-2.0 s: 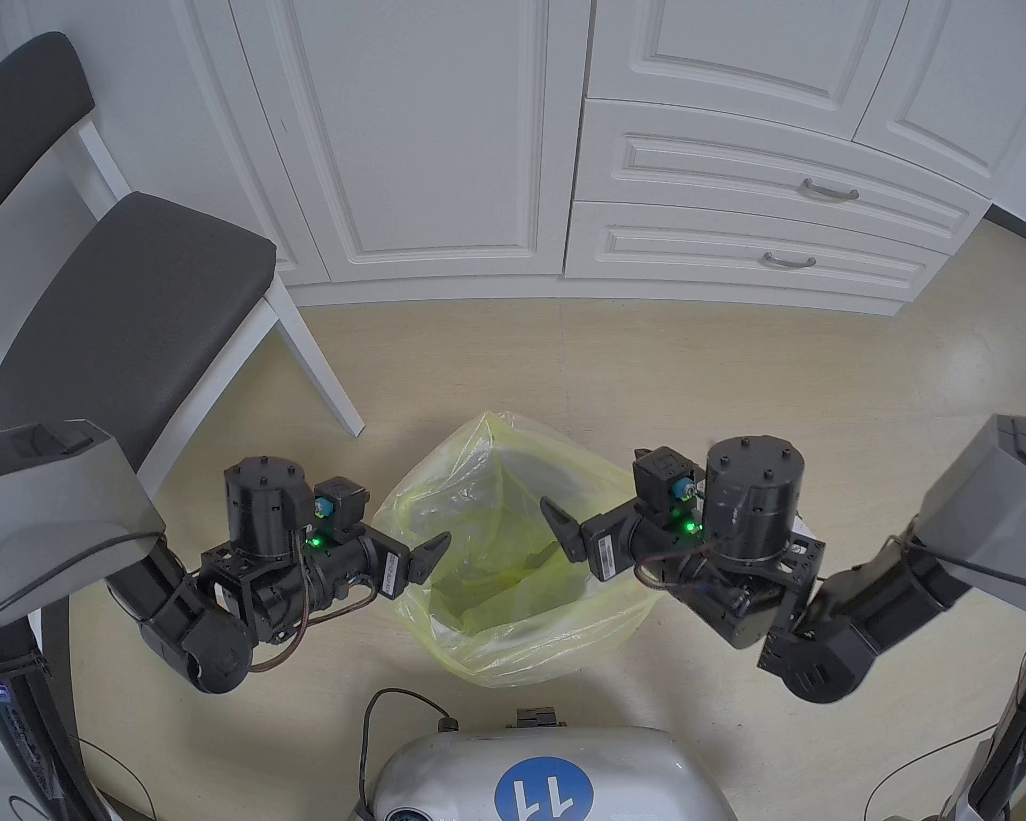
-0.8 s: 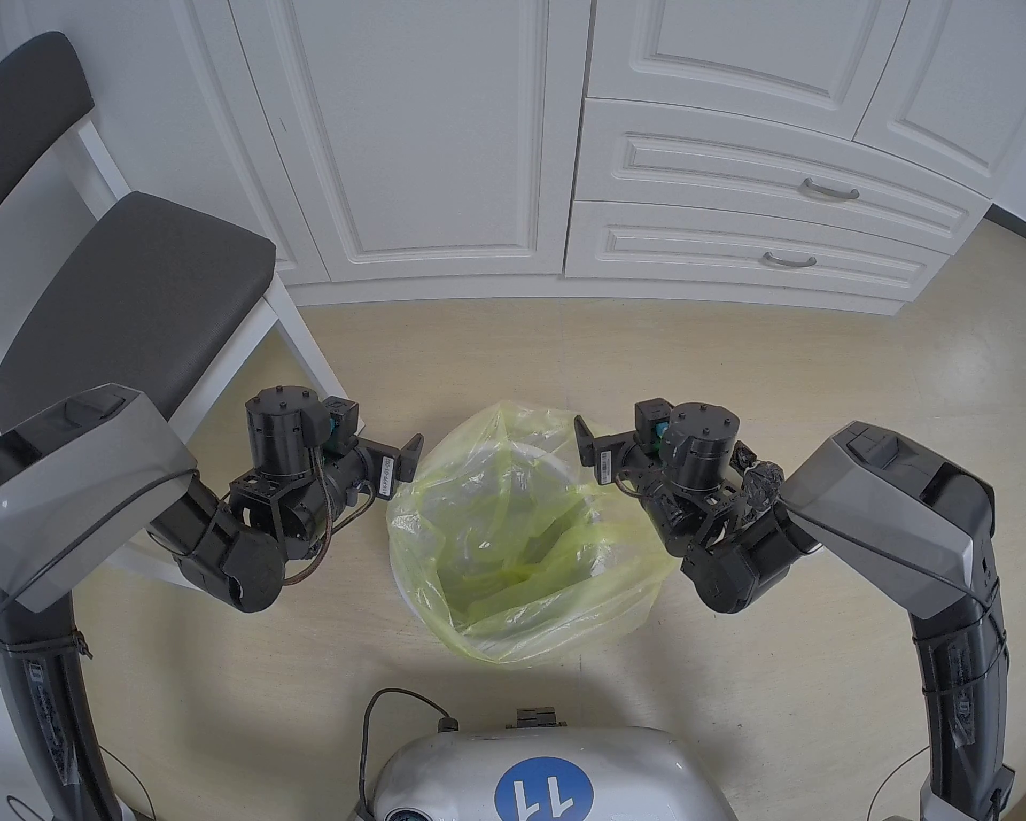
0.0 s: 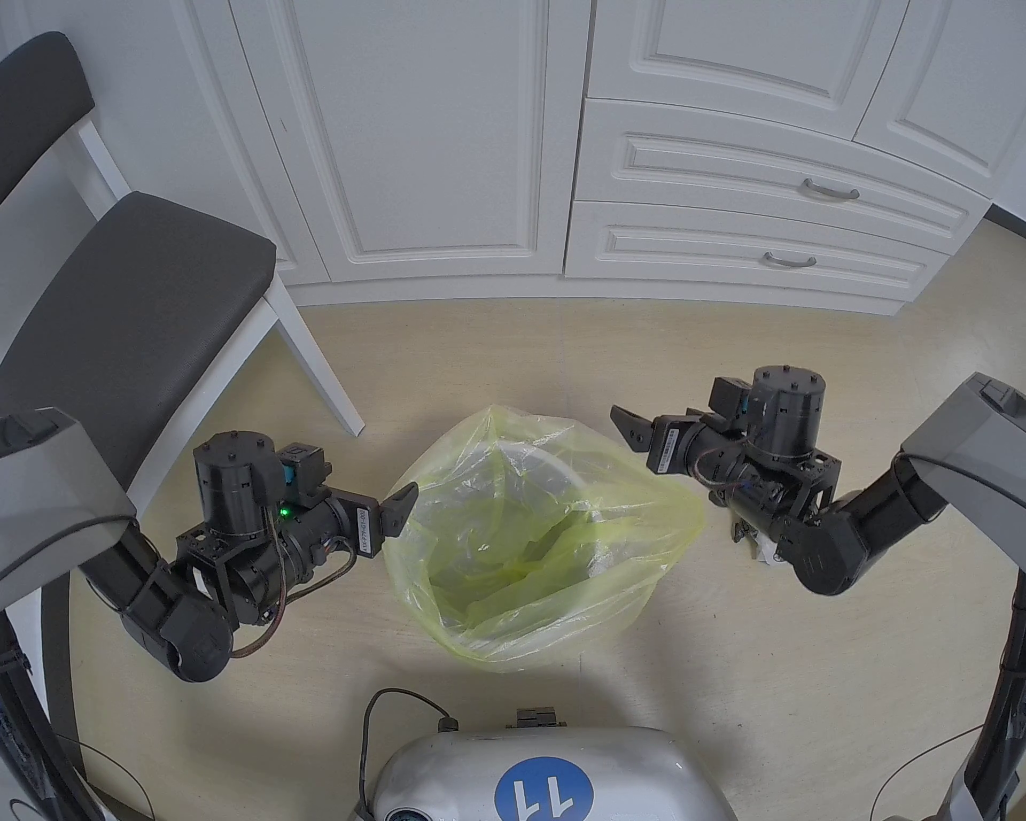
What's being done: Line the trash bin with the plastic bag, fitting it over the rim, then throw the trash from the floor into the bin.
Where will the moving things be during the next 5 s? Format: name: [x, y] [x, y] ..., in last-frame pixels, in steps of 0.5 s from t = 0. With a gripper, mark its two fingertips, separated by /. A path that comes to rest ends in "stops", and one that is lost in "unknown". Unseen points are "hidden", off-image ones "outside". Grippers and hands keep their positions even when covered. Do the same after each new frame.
yellow plastic bag: [532, 537] [529, 537] [521, 536] [505, 529] [503, 532] [505, 510] [500, 519] [498, 527] [501, 536] stops
robot's left gripper: [331, 471]/[413, 489] [355, 486]/[429, 500] [333, 515]/[401, 524] [289, 518]/[350, 528] [318, 526]/[379, 534] [313, 497]/[372, 485] [315, 508]/[373, 495] [304, 522]/[364, 517] [292, 565]/[354, 583] [306, 603]/[365, 626] [288, 583]/[347, 597]
robot's right gripper: [616, 411]/[687, 414] [614, 425]/[688, 437] [621, 435]/[693, 449] [614, 455]/[686, 465] [610, 476]/[679, 484] [617, 478]/[680, 489] [609, 504]/[669, 517] [616, 519]/[678, 528] [627, 586]/[695, 571] [602, 663]/[668, 635] [603, 665]/[668, 638]

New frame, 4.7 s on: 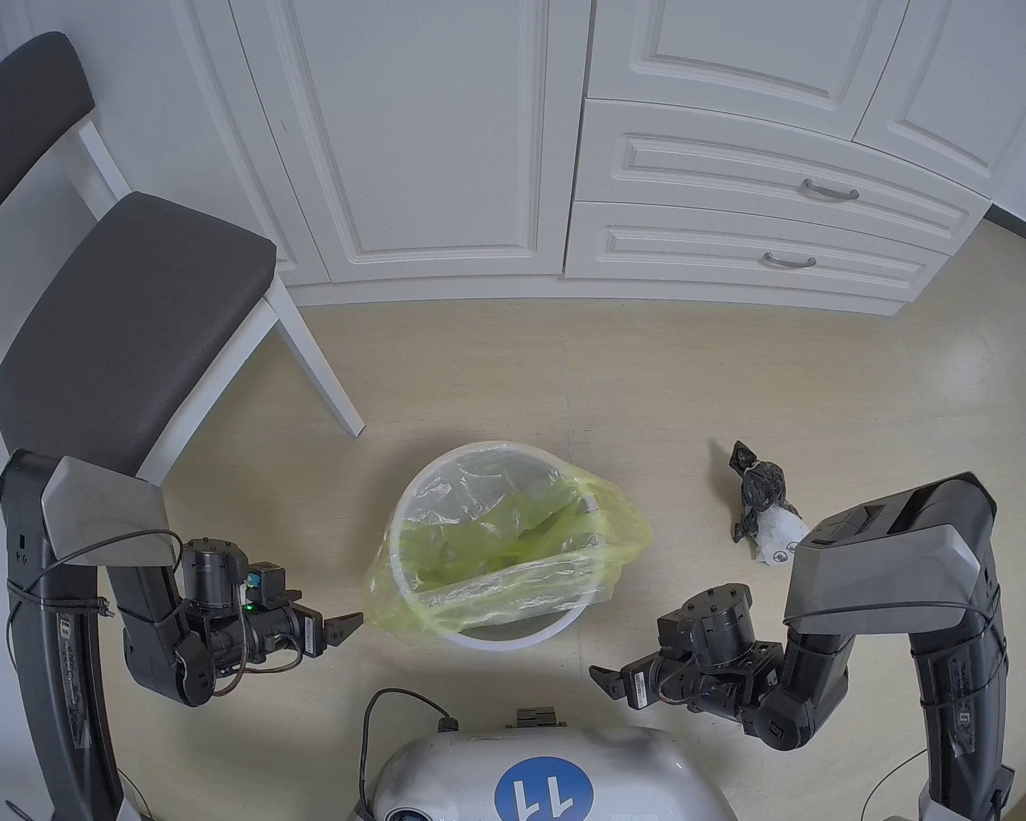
yellow plastic bag: [503, 544] [502, 543] [501, 541] [500, 540] [499, 538] [499, 536] [497, 536] [496, 536] [492, 540] [487, 546] [483, 552]
robot's left gripper: [301, 598]/[360, 619] [287, 572]/[348, 580] [305, 549]/[367, 547] [265, 503]/[330, 506] [246, 470]/[313, 476] [276, 493]/[348, 507] [251, 487]/[327, 507] [229, 491]/[307, 507] [221, 494]/[299, 509] [209, 502]/[287, 518] [208, 509]/[286, 526]
robot's right gripper: [595, 671]/[660, 643] [615, 653]/[681, 626] [628, 621]/[695, 599] [564, 644]/[633, 621] [481, 657]/[551, 631] [512, 688]/[583, 638] [633, 629]/[699, 564] [624, 549]/[692, 509] [584, 607]/[650, 562] [512, 667]/[580, 619] [464, 689]/[535, 646]

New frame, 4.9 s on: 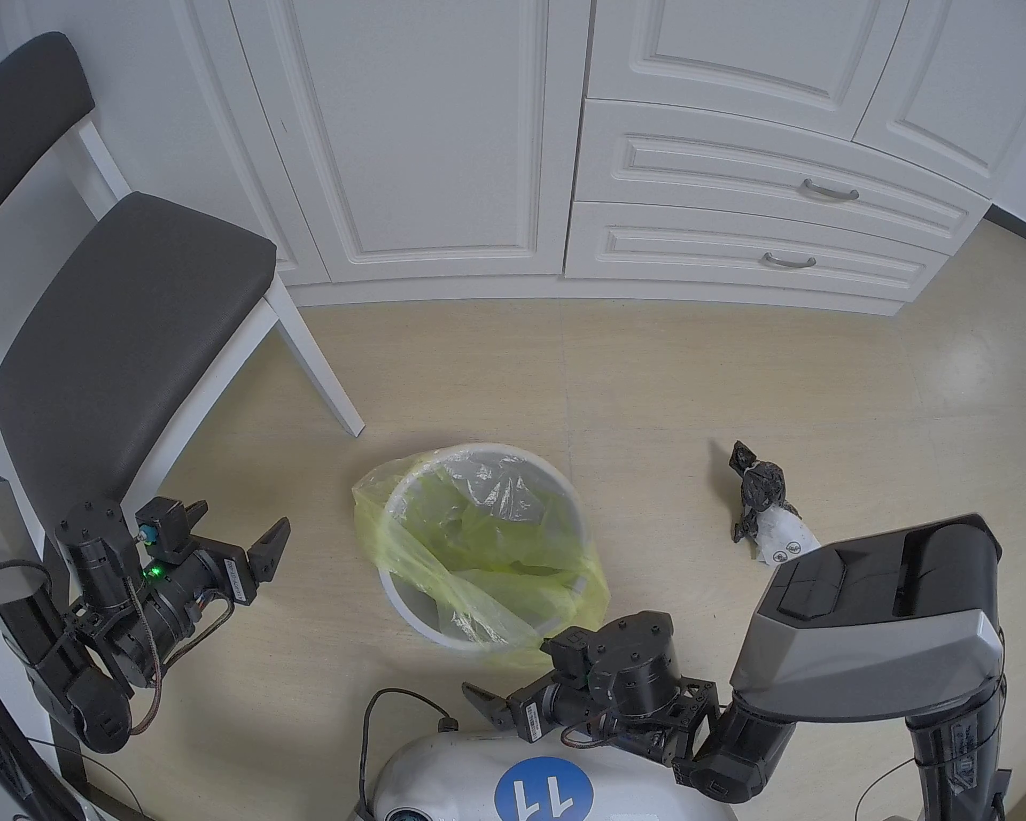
robot's left gripper: [207, 509]/[285, 525] [227, 506]/[305, 520] [301, 524]/[387, 525] [353, 558]/[441, 557] [386, 573]/[474, 567] [407, 597]/[493, 586] [438, 604]/[443, 603] [390, 644]/[395, 645] [376, 658]/[381, 658] [356, 621]/[360, 621] [366, 597]/[370, 597]
robot's right gripper: [467, 687]/[538, 645] [494, 697]/[567, 647] [581, 626]/[660, 593] [651, 590]/[729, 568] [664, 595]/[741, 572] [665, 601]/[742, 578] [664, 604]/[740, 581] [665, 604]/[742, 580] [662, 605]/[738, 580] [657, 601]/[732, 578] [663, 594]/[738, 574]

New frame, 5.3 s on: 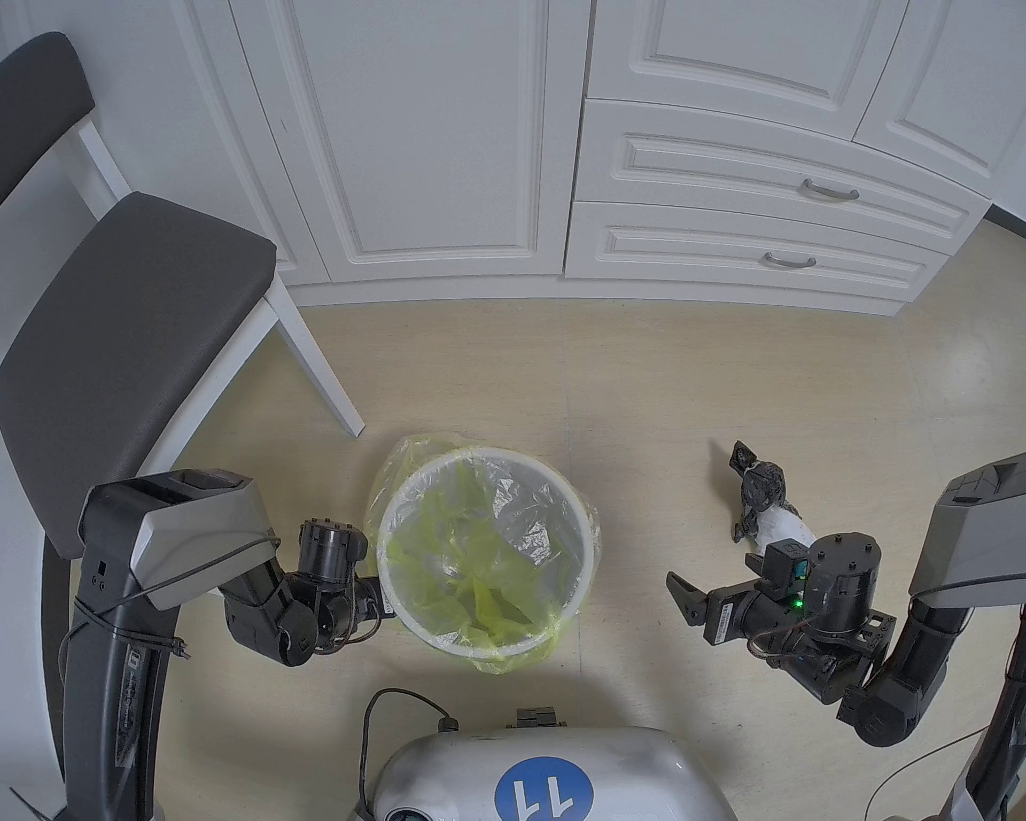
robot's left gripper: [373, 591]/[377, 590] [367, 600]/[378, 600] [327, 614]/[392, 613] [326, 616]/[392, 616] [268, 624]/[335, 627] [267, 615]/[335, 618] [286, 616]/[352, 610] [294, 580]/[354, 562] [294, 523]/[349, 495] [314, 531]/[368, 502] [315, 547]/[374, 528]
robot's right gripper: [673, 578]/[747, 560] [702, 579]/[777, 558] [742, 560]/[814, 543] [672, 499]/[739, 491] [605, 524]/[656, 530] [577, 557]/[627, 566] [589, 555]/[637, 571] stops

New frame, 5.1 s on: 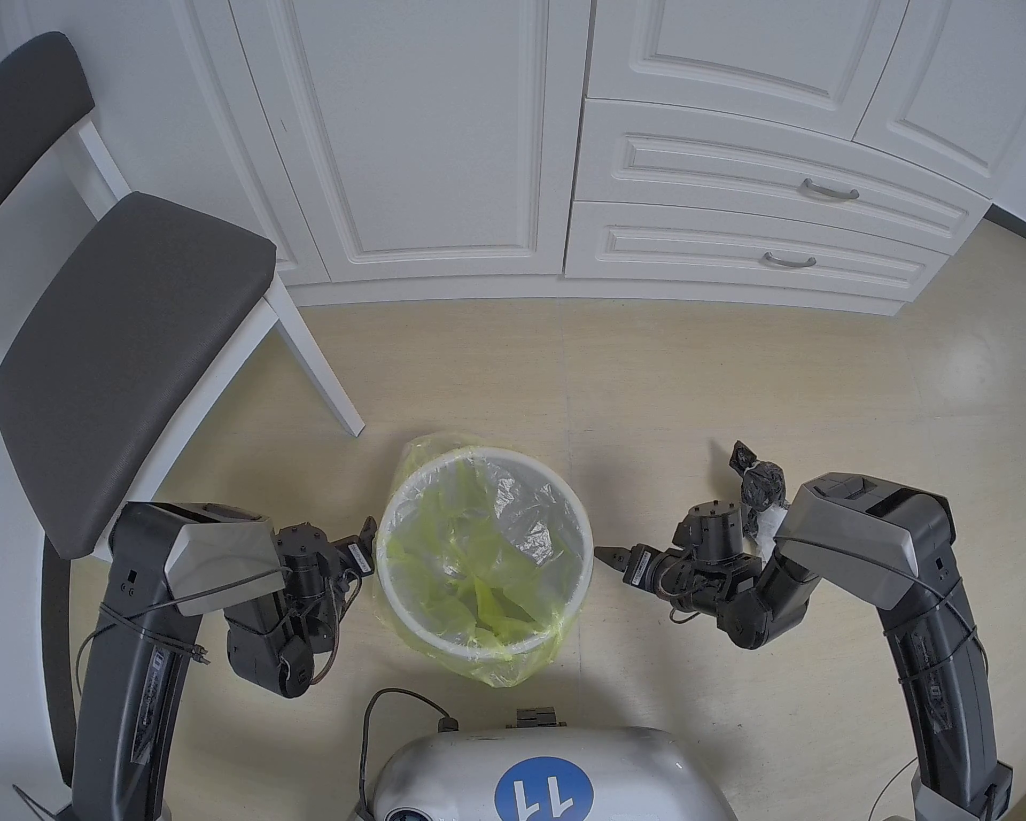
robot's left gripper: [311, 544]/[371, 523] [303, 535]/[361, 512] [294, 526]/[352, 501] [295, 526]/[353, 502] [279, 522]/[342, 503] [270, 529]/[340, 529] [250, 507]/[325, 518] [227, 481]/[309, 498] [169, 456]/[253, 478] [134, 475]/[216, 499] [100, 452]/[175, 461]
robot's right gripper: [596, 554]/[644, 573] [596, 517]/[646, 534] [583, 471]/[633, 492] [563, 510]/[615, 526] [577, 506]/[630, 519] [627, 474]/[689, 472] [712, 461]/[780, 443] [826, 433]/[894, 415] [894, 470]/[957, 451] [948, 476]/[1002, 454] [896, 454]/[952, 447]

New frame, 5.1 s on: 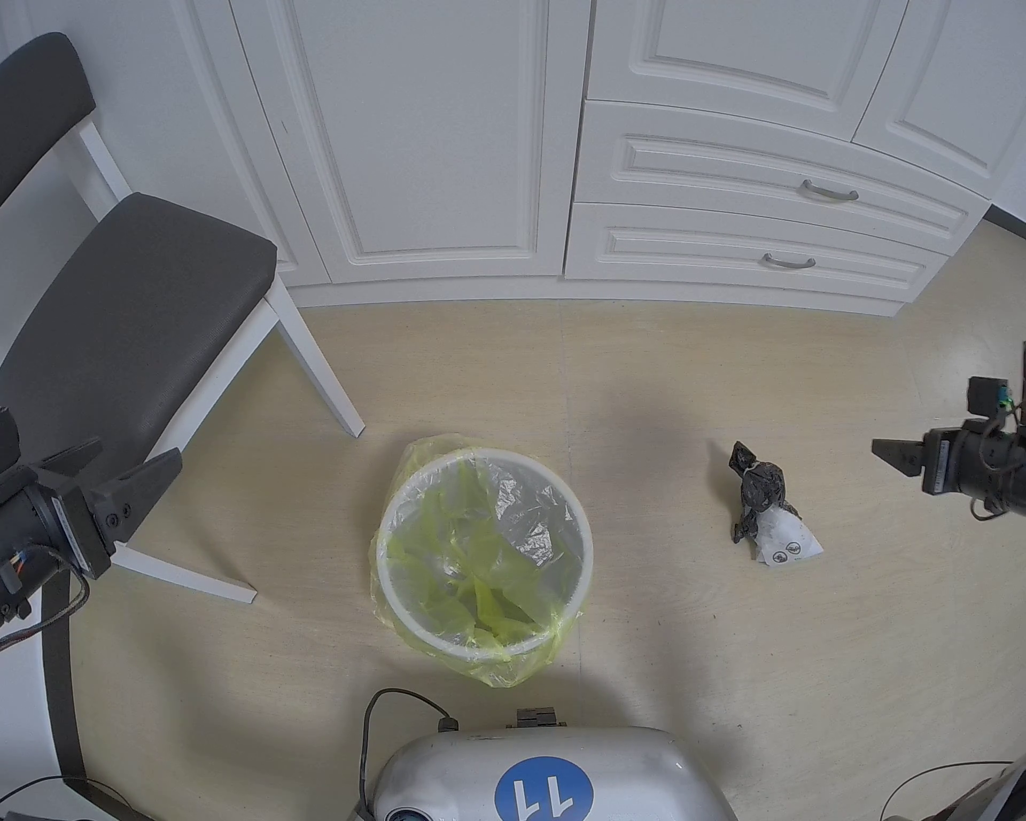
crumpled black and white trash: [771, 508] [771, 508] [765, 507] [762, 499] [748, 478] [686, 407] [548, 449] [466, 484] [470, 506] [467, 523] [460, 539]
robot's left gripper: [100, 448]/[175, 459] [107, 451]/[186, 474] [112, 448]/[193, 477] [114, 448]/[194, 477] [112, 447]/[193, 477] [105, 451]/[184, 479] [84, 454]/[153, 474] [81, 457]/[151, 480] [85, 462]/[154, 485] stops
robot's right gripper: [876, 445]/[933, 441] [797, 460]/[848, 465] [744, 504]/[787, 515] [747, 521]/[773, 531] [747, 479]/[760, 483] [675, 414]/[691, 412] [513, 456]/[532, 457] [426, 522]/[442, 520] [465, 511]/[480, 509] [460, 527]/[474, 525] [439, 534]/[496, 525]

